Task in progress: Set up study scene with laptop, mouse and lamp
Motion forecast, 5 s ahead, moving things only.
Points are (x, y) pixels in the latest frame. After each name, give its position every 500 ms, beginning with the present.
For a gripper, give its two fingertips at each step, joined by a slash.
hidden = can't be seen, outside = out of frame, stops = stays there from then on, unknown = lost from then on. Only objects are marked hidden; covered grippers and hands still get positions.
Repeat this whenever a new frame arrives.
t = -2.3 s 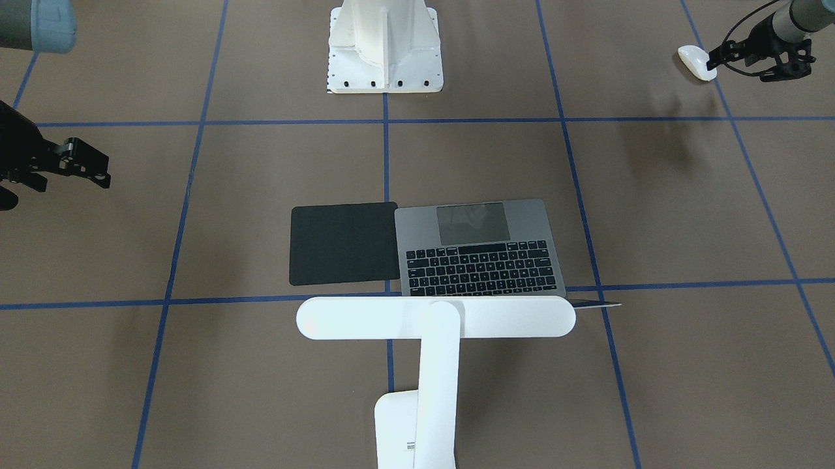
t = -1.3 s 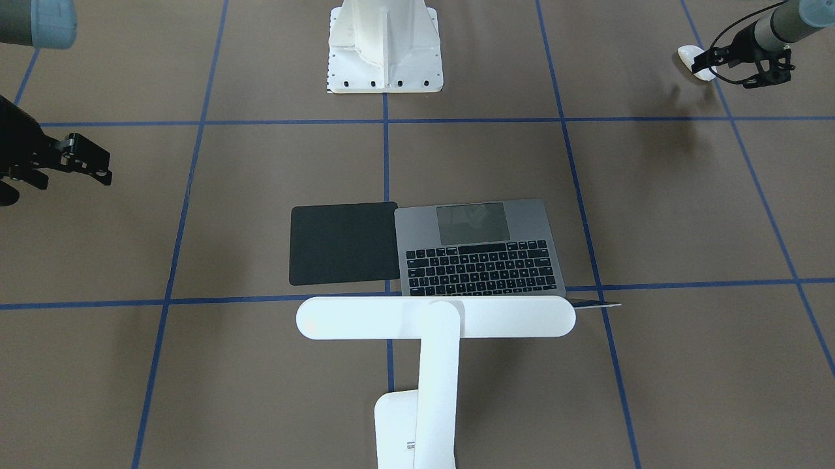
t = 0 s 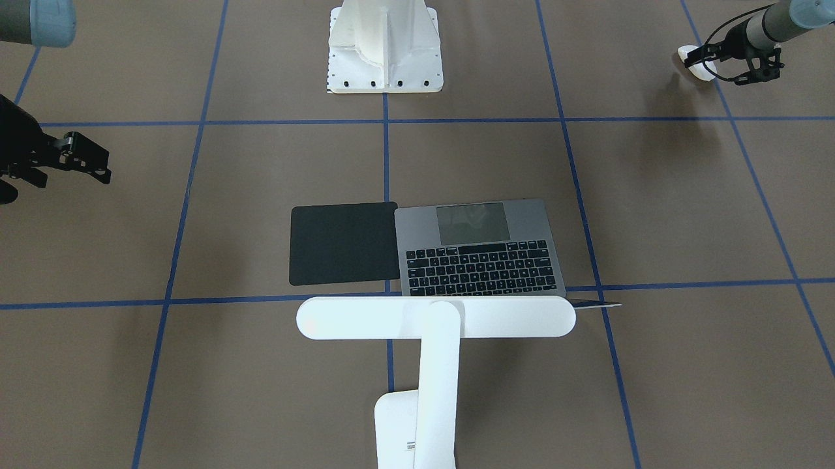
white computer mouse: (697, 63) (696, 61) (696, 60) (693, 58) (654, 52) (605, 55) (511, 105) (417, 155) (364, 192) (355, 215) (346, 236)
robot's left gripper: (718, 58)/(686, 64) (707, 59)/(675, 64) (706, 59)/(676, 64) (704, 56)/(684, 59) (682, 52)/(663, 54) (614, 51)/(596, 53) (518, 88)/(496, 95) (419, 136)/(391, 146) (355, 190)/(324, 199) (347, 217)/(316, 222) (358, 228)/(329, 230)
robot's right gripper: (106, 178)/(47, 182) (106, 179)/(46, 182) (107, 178)/(48, 182) (108, 178)/(49, 182) (109, 178)/(49, 181) (107, 178)/(47, 182) (103, 182)/(43, 184) (96, 186)/(35, 187) stops

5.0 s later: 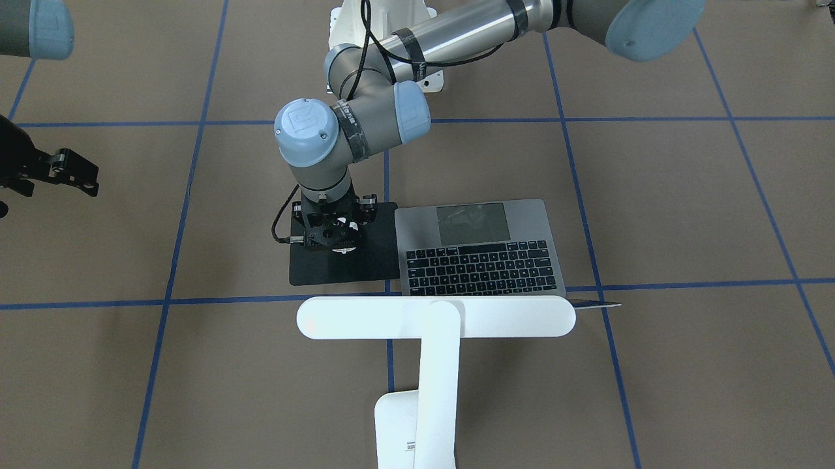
robot's left gripper: (358, 227)/(328, 230) (361, 232)/(331, 234) (371, 232)/(324, 235) (459, 196)/(410, 197) (615, 151)/(565, 147) (829, 171)/(772, 164) outside outside outside stops
robot's right gripper: (93, 190)/(33, 190) (94, 190)/(33, 190) (93, 192)/(32, 193) (72, 200)/(10, 202) outside outside outside outside outside outside outside

